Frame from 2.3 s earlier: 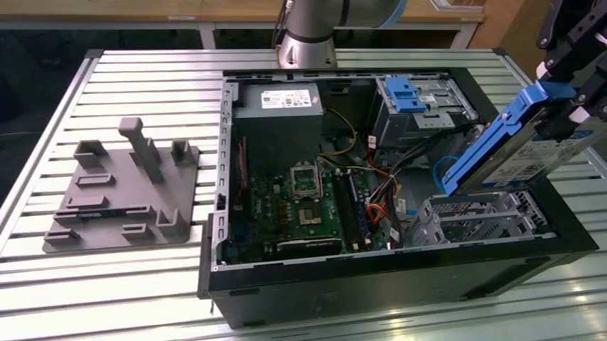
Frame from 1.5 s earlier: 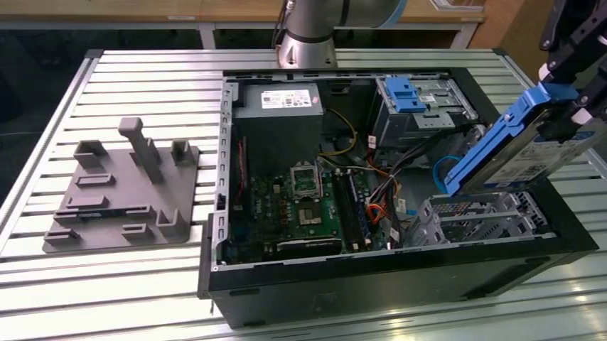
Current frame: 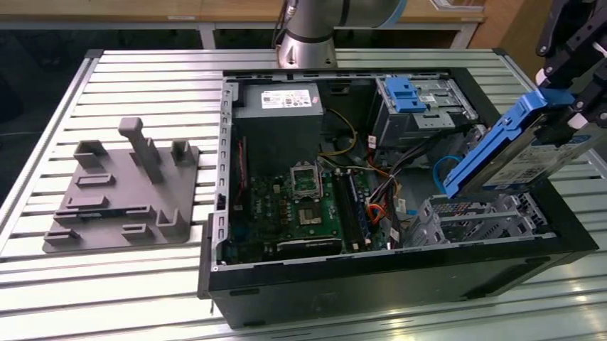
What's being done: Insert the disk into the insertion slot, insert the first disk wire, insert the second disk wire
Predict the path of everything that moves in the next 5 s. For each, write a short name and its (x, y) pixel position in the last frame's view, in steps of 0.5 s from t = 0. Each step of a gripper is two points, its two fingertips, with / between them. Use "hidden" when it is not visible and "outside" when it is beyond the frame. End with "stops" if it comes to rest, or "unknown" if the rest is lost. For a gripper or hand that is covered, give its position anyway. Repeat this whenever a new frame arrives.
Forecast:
hard disk in blue caddy: (527, 146) (525, 149) (523, 151) (521, 153) (519, 155) (518, 157) (516, 158) (515, 160) (513, 162) stops
gripper: (525, 113)/(541, 136) (523, 116)/(539, 139) (521, 119)/(536, 142) (519, 122)/(534, 144) (517, 124)/(532, 146) (515, 126)/(530, 149) (514, 128)/(529, 151) (512, 130)/(527, 152) (511, 132)/(526, 154) stops

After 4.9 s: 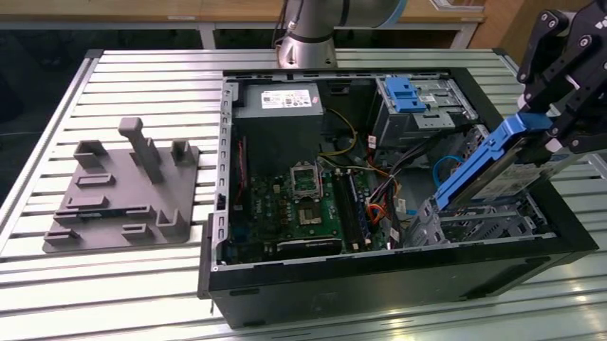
hard disk in blue caddy: (512, 164) (510, 165) (510, 166) (508, 168) (507, 169) (506, 171) (505, 172) (502, 174) (501, 177) (499, 179) (496, 182)
gripper: (509, 135)/(523, 157) (508, 136)/(522, 159) (507, 138)/(521, 161) (505, 140)/(519, 162) (504, 142)/(517, 164) (502, 144)/(516, 166) (500, 146)/(514, 168) (498, 149)/(511, 171) (496, 152)/(509, 174) (494, 155)/(507, 177) (491, 159)/(504, 181)

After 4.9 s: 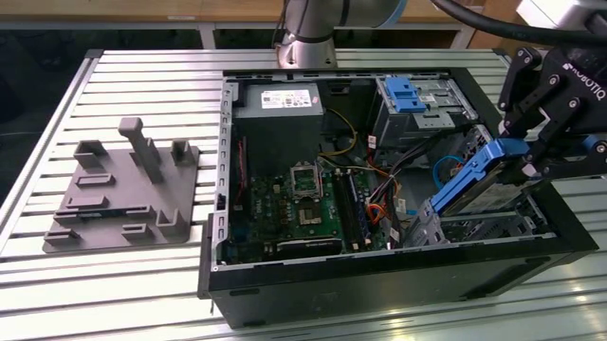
hard disk in blue caddy: (496, 182) (495, 184) (479, 202) (454, 230) stops
gripper: (492, 158)/(504, 180) (490, 161)/(502, 183) (488, 157)/(504, 187) (486, 153)/(507, 190) (486, 153)/(507, 190) (486, 153)/(507, 190) (486, 153)/(507, 190) (487, 157)/(510, 193) (490, 163)/(515, 197) (493, 168)/(522, 201) (497, 172)/(528, 203)

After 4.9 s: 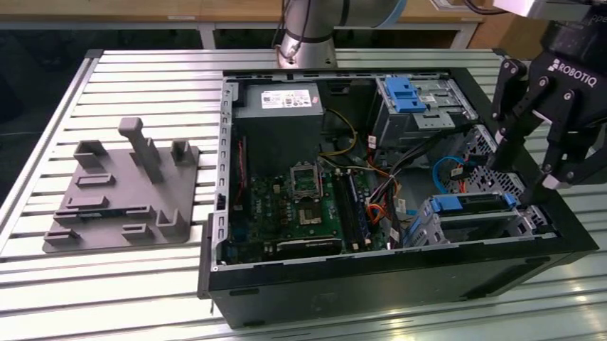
gripper: (495, 171)/(527, 202) (498, 176)/(529, 206) (495, 174)/(525, 203) (485, 158)/(512, 183) (476, 143)/(501, 165) (470, 131)/(494, 151) (479, 129)/(503, 147) (490, 128)/(515, 146) (491, 129)/(515, 146) (489, 130)/(511, 147) (487, 126)/(508, 142)

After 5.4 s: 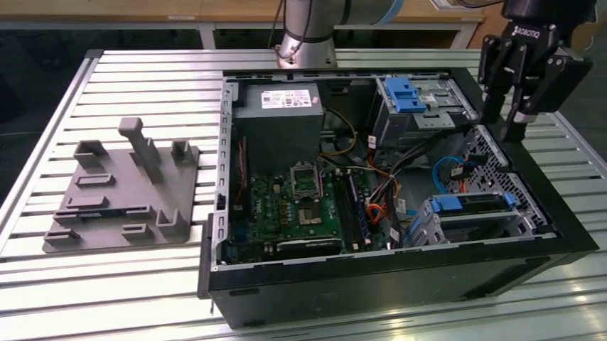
gripper: (486, 126)/(506, 141) (482, 131)/(502, 147) (479, 135)/(499, 151) (477, 139)/(496, 155) (475, 142)/(493, 158) (474, 145)/(492, 161) (473, 147)/(491, 164) (473, 150)/(490, 166) (474, 155)/(486, 166) stops

